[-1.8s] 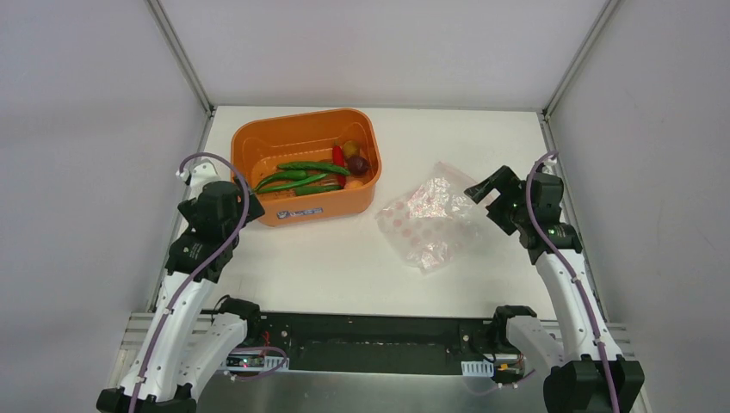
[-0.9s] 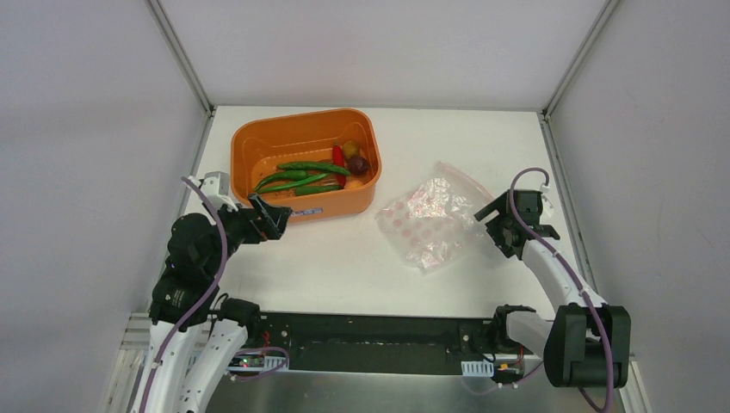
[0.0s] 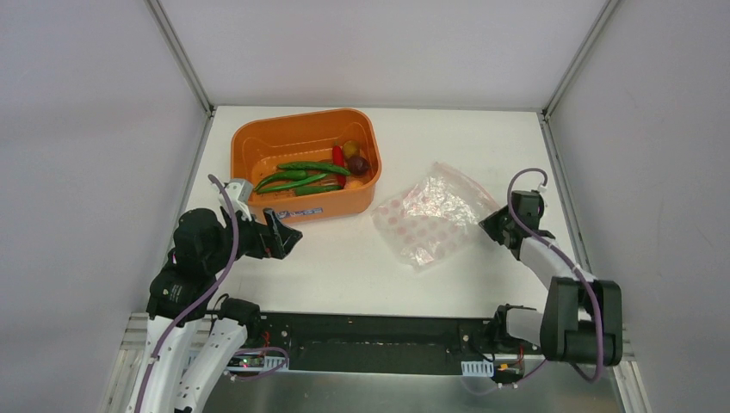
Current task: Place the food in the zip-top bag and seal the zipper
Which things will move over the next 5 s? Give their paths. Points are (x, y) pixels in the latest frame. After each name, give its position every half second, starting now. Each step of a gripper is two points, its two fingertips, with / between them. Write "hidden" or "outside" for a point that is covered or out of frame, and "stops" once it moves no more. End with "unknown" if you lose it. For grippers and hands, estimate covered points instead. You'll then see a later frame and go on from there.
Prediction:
clear zip-top bag: (435, 216) (438, 210) (429, 218) (405, 234) (394, 243) (394, 244) (395, 244) (393, 244) (390, 241) (392, 234) (396, 236)
robot's left gripper: (273, 227)/(301, 231) (313, 221)/(339, 234) (351, 207)/(376, 224) (373, 183)/(401, 200) (368, 180)/(388, 212) (362, 208)/(378, 240) (356, 194)/(377, 225) (365, 212)/(378, 240) (368, 228)/(368, 228) (364, 226)/(364, 227) (374, 239)/(374, 239)
robot's right gripper: (482, 221)/(482, 221) (483, 198)/(483, 198) (463, 193)/(463, 193) (436, 227)/(436, 227) (428, 240)/(428, 240) (428, 238)/(428, 238) (426, 241)/(426, 241) (426, 241)/(426, 241) (426, 240)/(426, 240) (435, 215)/(449, 199) (425, 192)/(436, 184)

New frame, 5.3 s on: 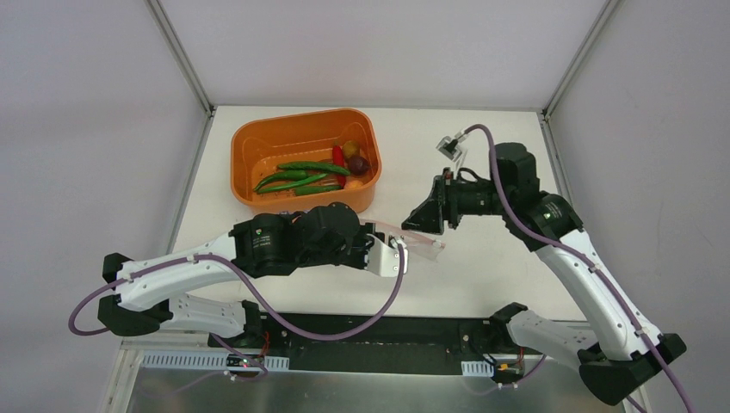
clear zip-top bag: (399, 242) (400, 241) (407, 229) (423, 209) (429, 207) (434, 206) (439, 206) (444, 204) (452, 200) (460, 196) (458, 195)
orange plastic bin: (306, 165) (306, 165) (306, 165) (306, 165) (306, 165) (306, 165) (306, 165) (310, 182) (315, 202) (317, 211) (317, 211)
red chili pepper: (339, 164) (339, 164) (339, 164) (339, 164) (339, 164) (339, 164) (339, 164) hidden hidden (348, 204) (348, 204)
yellow-brown round fruit: (350, 149) (350, 149) (350, 149) (350, 149) (350, 149) (350, 149) (350, 149) hidden hidden (354, 183) (354, 183)
dark purple round fruit: (358, 165) (358, 165) (358, 165) (358, 165) (358, 165) (358, 165) (358, 165) (361, 175) (365, 189) (367, 197) (367, 197)
orange peach: (354, 185) (354, 185) (354, 185) (354, 185) (354, 185) (354, 185) (354, 185) (361, 197) (368, 214) (371, 224) (371, 224)
short green cucumber: (317, 189) (317, 189) (317, 189) (317, 189) (317, 189) hidden hidden hidden hidden hidden (332, 234)
long green chili pepper: (293, 184) (293, 184) (293, 184) (293, 184) (293, 184) hidden hidden hidden hidden hidden (302, 234)
robot's left gripper: (373, 238)/(373, 239) (375, 239)/(375, 239) (375, 242)/(375, 243) (389, 218)/(395, 240) (377, 204)/(399, 238) (317, 180)/(352, 196) (315, 181)/(344, 192) (332, 196)/(356, 208) (351, 242)/(371, 258) (313, 197)/(343, 215) (309, 197)/(336, 208)
robot's right gripper: (403, 225)/(410, 217) (386, 235)/(388, 233) (420, 206)/(420, 206) (446, 187)/(446, 187) (445, 198)/(445, 198) (439, 197)/(439, 197) (436, 201)/(436, 201) (435, 206)/(435, 206) (459, 197)/(459, 197) stops

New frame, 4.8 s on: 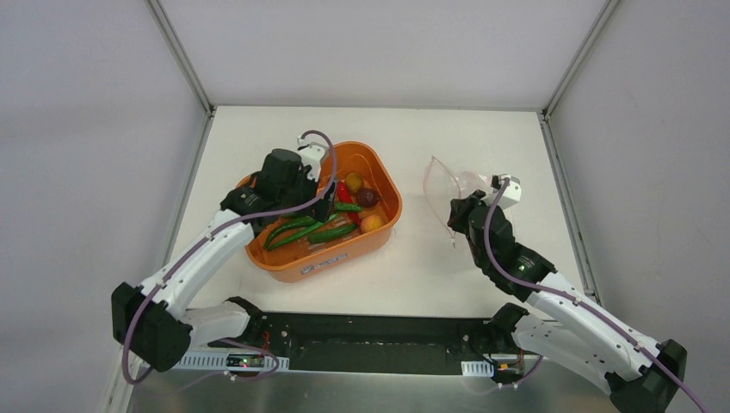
clear zip-top bag: (457, 197) (459, 191) (459, 188) (460, 188) (462, 194) (453, 203) (442, 210) (438, 214) (440, 216) stops
red chili pepper: (348, 204) (348, 204) (349, 203) (350, 201) (345, 200) (335, 189) (355, 195) (391, 195) (406, 196) (417, 208) (426, 215)
long green chili pepper: (302, 234) (302, 234) (302, 233) (301, 232) (301, 232) (297, 248) (297, 249) hidden hidden hidden hidden
robot's left gripper: (303, 194)/(333, 207) (323, 191)/(347, 193) (327, 188)/(345, 183) (332, 189)/(342, 186) (328, 182)/(333, 180) (312, 163)/(319, 162) (334, 167)/(341, 167) (371, 159)/(379, 160) (390, 150)/(398, 152) (404, 153)/(412, 155) (415, 165)/(423, 170)
robot's right gripper: (454, 200)/(454, 200) (455, 190)/(455, 190) (454, 189)/(454, 189) (456, 189)/(456, 189) (460, 195)/(460, 195) (449, 202)/(449, 202) (436, 208)/(436, 208) (424, 206)/(424, 206) (422, 206)/(422, 206) (432, 201)/(432, 201) (434, 198)/(434, 198)

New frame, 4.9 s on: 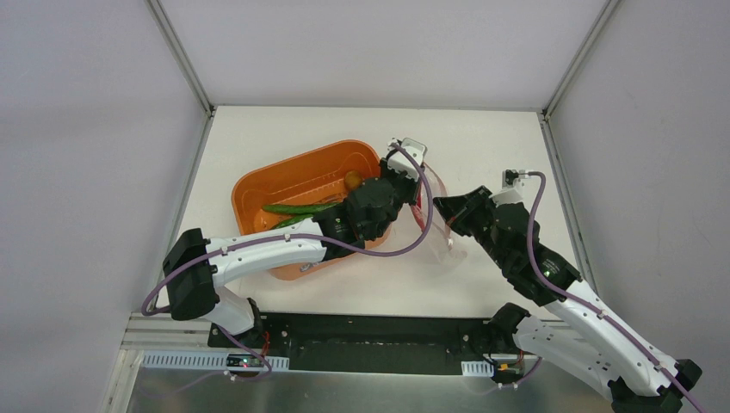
red chili pepper: (420, 211) (442, 225) (463, 236) (465, 234) hidden hidden hidden hidden (465, 214) stops
yellow-brown round fruit: (352, 181) (352, 181) hidden (352, 181) hidden hidden hidden hidden hidden (330, 172) (391, 184)
robot's left gripper: (414, 160)/(421, 164) (407, 169)/(426, 182) (388, 167)/(420, 190) (330, 177)/(364, 190) (312, 198)/(343, 199) (333, 186)/(358, 179) (344, 185)/(357, 180) (334, 192)/(347, 187) (319, 189)/(333, 184) (313, 182)/(327, 178) (372, 173)/(385, 178)
robot's right gripper: (436, 198)/(436, 198) (430, 201)/(430, 201) (443, 200)/(443, 200) (442, 203)/(442, 203) (439, 208)/(439, 208) (442, 205)/(442, 205) (437, 207)/(437, 207) (439, 210)/(439, 210) (438, 216)/(438, 216) (434, 217)/(434, 217) (442, 216)/(442, 216)

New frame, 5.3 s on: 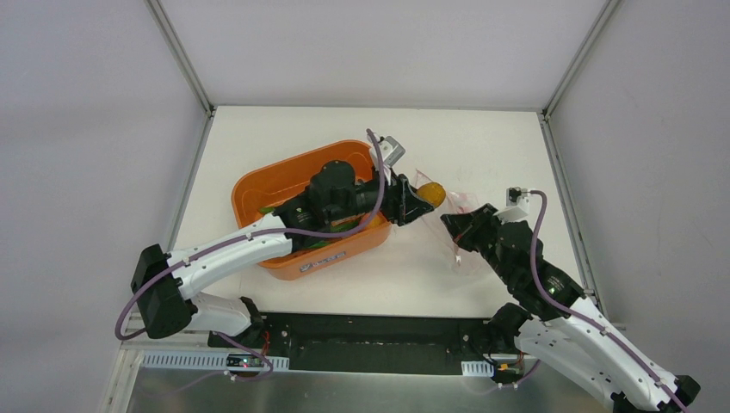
clear zip-top bag: (453, 225) (457, 225) (459, 230) (458, 240) (456, 241) (453, 240) (448, 238) (452, 235) (454, 234) (451, 232) (446, 226)
red chili pepper: (470, 224) (472, 226) hidden (482, 258) (480, 261) (476, 260) (471, 257) (477, 250) hidden hidden hidden
yellow-brown round fruit: (431, 195) (441, 202) (437, 204) (428, 204) (426, 206) (426, 204) (425, 200) hidden (425, 206) (420, 205) (429, 214)
robot's left gripper: (422, 192)/(432, 203) (436, 202)/(445, 212) (424, 201)/(436, 210) (414, 201)/(431, 212) (413, 200)/(433, 213) (420, 202)/(432, 210) (412, 198)/(425, 206) (409, 198)/(431, 212) (404, 189)/(428, 205) (400, 207)/(412, 212) (411, 205)/(411, 205)

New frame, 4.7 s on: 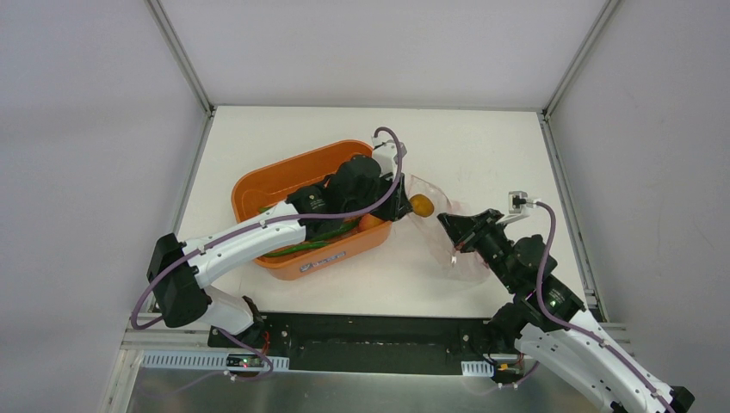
clear zip-top bag: (451, 230) (441, 222) (443, 220) (444, 221) (443, 217) (448, 210) (449, 208) (448, 208) (443, 212) (439, 216) (438, 219)
red chili pepper: hidden hidden (446, 221) (450, 223) (460, 233) (463, 229) (466, 221) (468, 217) (465, 216) (463, 213) (465, 208)
yellow-brown round fruit: (421, 205) (437, 222) hidden hidden hidden hidden hidden hidden hidden hidden hidden
robot's left gripper: (407, 205)/(412, 207) (405, 203)/(405, 203) (394, 196)/(406, 201) (359, 187)/(388, 194) (324, 183)/(356, 190) (308, 192)/(337, 196) (324, 193)/(351, 192) (341, 190)/(365, 187) (347, 196)/(363, 195) (339, 191)/(356, 189) (333, 191)/(351, 190)
robot's right gripper: (440, 214)/(440, 214) (436, 212)/(436, 212) (453, 198)/(453, 198) (452, 204)/(452, 204) (445, 210)/(445, 210) (448, 203)/(448, 203) (444, 201)/(444, 201) (442, 201)/(442, 201) (440, 204)/(440, 204) (439, 212)/(439, 212) (435, 220)/(435, 220)

